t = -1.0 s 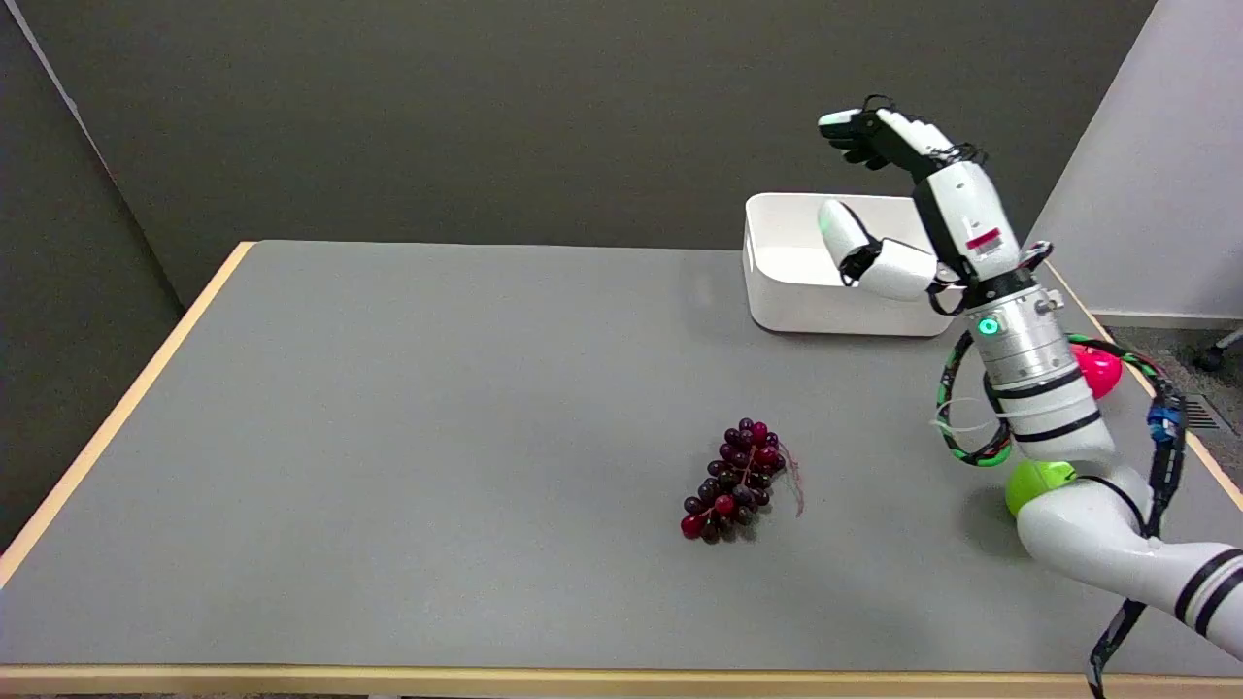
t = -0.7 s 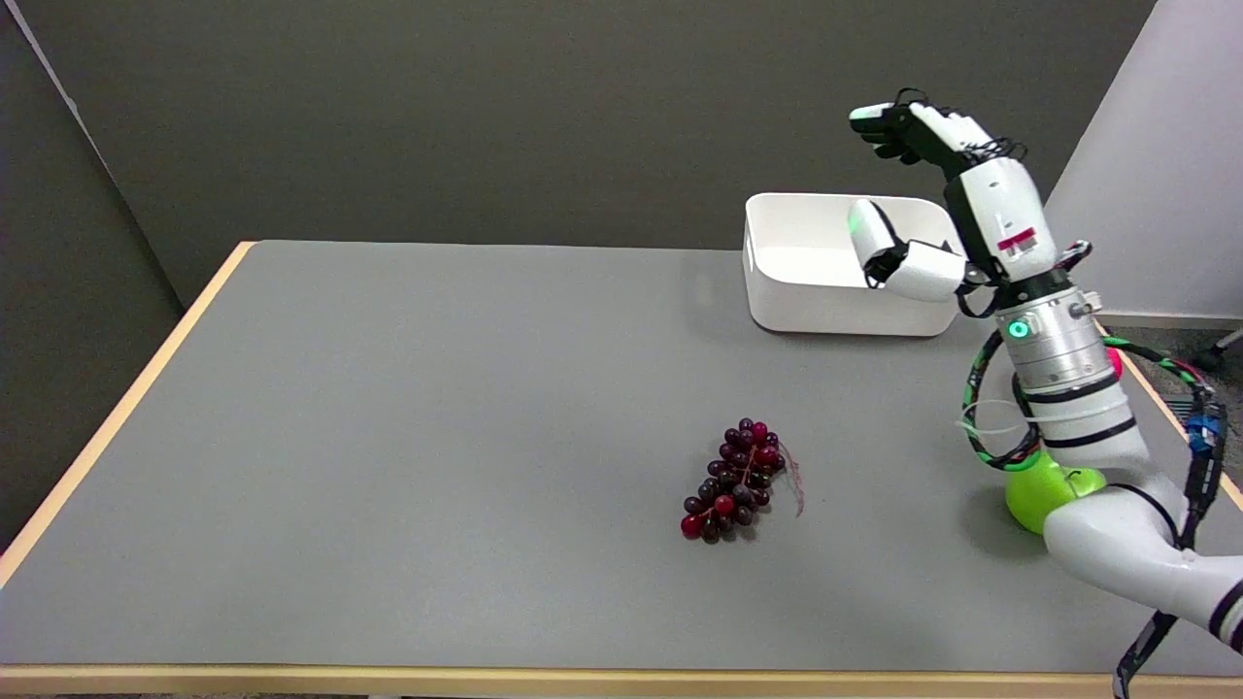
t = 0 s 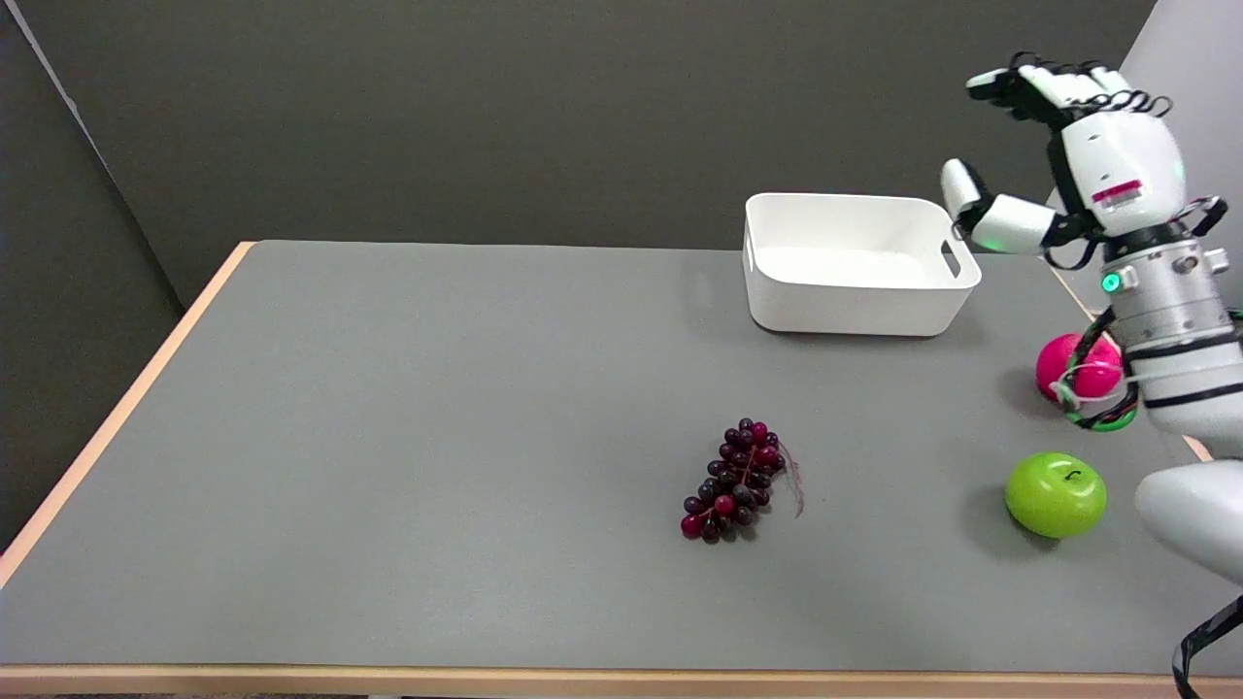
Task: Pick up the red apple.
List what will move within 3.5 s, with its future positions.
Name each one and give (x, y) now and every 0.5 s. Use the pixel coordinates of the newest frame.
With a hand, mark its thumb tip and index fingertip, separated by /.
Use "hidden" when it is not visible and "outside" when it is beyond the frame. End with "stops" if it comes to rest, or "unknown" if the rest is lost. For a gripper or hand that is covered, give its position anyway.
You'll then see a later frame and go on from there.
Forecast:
red apple: (1078, 369) (1078, 369) (1078, 369) (1078, 369) (1076, 375) (1082, 387) (1098, 385) (1099, 371)
white robot hand: (952, 165)/(969, 85) (1004, 190)/(1033, 122) (1041, 272)/(1076, 223) (1033, 332)/(1068, 287) (1016, 358)/(1049, 318) (1026, 382)/(1050, 341) (1040, 389)/(1054, 350) (1036, 368)/(1059, 340)

